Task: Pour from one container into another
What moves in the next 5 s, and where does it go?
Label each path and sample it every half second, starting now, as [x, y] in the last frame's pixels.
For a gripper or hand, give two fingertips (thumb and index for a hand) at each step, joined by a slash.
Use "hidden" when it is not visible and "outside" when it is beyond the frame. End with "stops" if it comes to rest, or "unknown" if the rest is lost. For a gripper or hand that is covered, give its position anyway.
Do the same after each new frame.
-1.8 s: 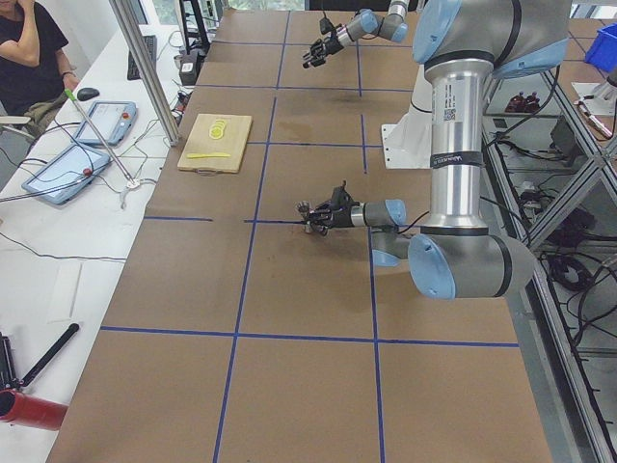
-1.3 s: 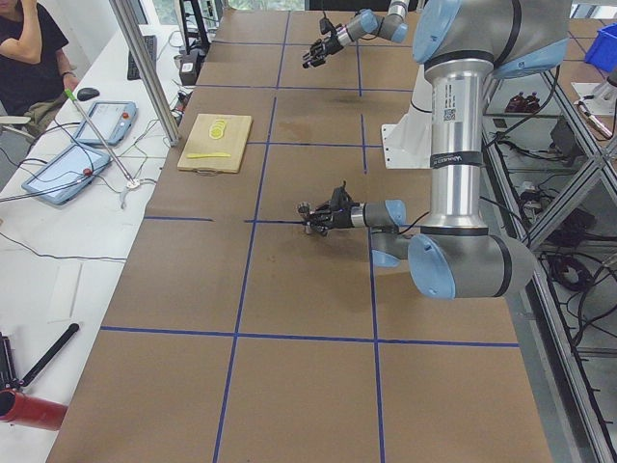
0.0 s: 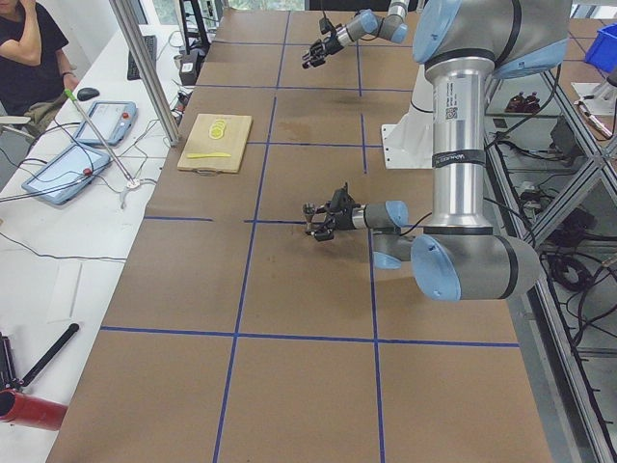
small clear glass: [307, 61] [307, 62] [307, 64] [309, 67] [313, 71] [316, 74] [318, 76] [319, 77] stops
robot's left gripper: [306, 232]/[314, 212] [320, 238]/[331, 219] [330, 256]/[344, 239] [313, 269]/[331, 253] [288, 275]/[306, 256] [272, 268]/[290, 248] [269, 265]/[288, 245] [268, 263]/[286, 243] stops
robot's right gripper: [301, 67]/[301, 61] [301, 68]/[300, 61] [301, 71]/[301, 65] [302, 71]/[303, 65] [306, 76]/[307, 70] [313, 81]/[313, 75] [314, 83]/[314, 77] [315, 84]/[315, 78] [315, 85]/[315, 79] stops

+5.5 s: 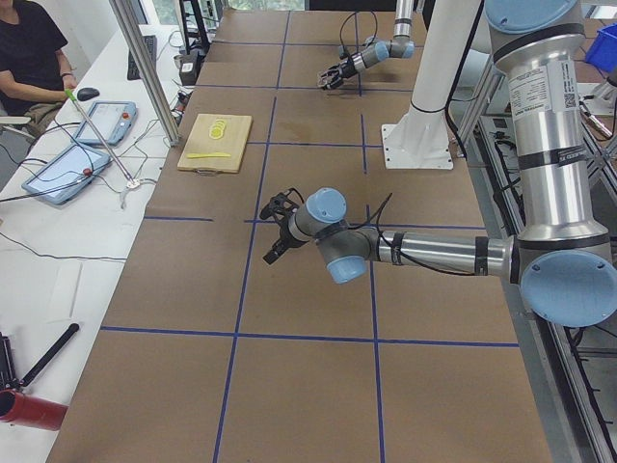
human hand on the left: [69, 92]/[74, 95] [70, 89]/[75, 93] [70, 87]/[76, 90] [70, 85]/[76, 87] [71, 84]/[77, 86] [71, 82]/[77, 84] [71, 80]/[78, 81] [73, 75]/[81, 78] [74, 76]/[82, 80] [70, 88]/[77, 91] [66, 99]/[72, 103]
human hand on the right: [67, 87]/[73, 90] [68, 85]/[74, 88] [69, 83]/[75, 87] [69, 82]/[75, 85] [70, 80]/[76, 83] [70, 78]/[77, 81] [70, 75]/[77, 78] [71, 71]/[79, 76] [72, 69]/[80, 74] outside outside
robot's left gripper: [268, 258]/[286, 239] [267, 257]/[286, 237] [268, 260]/[287, 240] [268, 269]/[286, 248] [263, 280]/[279, 258] [228, 273]/[246, 251] [208, 265]/[228, 240] [221, 276]/[239, 248] [247, 299]/[263, 269] [261, 299]/[275, 269] [267, 307]/[279, 275]
robot's right gripper: [321, 89]/[320, 80] [328, 83]/[326, 73] [337, 78]/[334, 69] [338, 73]/[335, 64] [331, 60]/[327, 51] [323, 41]/[318, 32] [322, 21]/[318, 14] [326, 14]/[322, 8] [326, 10]/[323, 3] stops

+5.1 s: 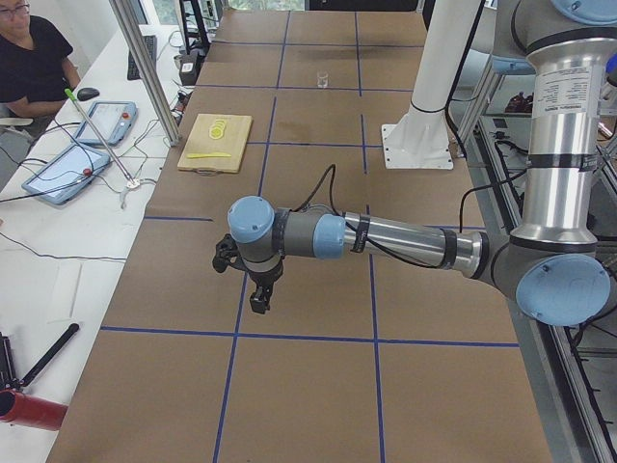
robot's left gripper: [267, 308]/[279, 276] [264, 316]/[276, 284] [277, 320]/[290, 288] [272, 314]/[286, 282] [267, 311]/[281, 280] [272, 320]/[285, 288] [279, 330]/[290, 297] [278, 331]/[288, 297] [275, 331]/[286, 297] [274, 330]/[284, 296] [271, 329]/[282, 295]

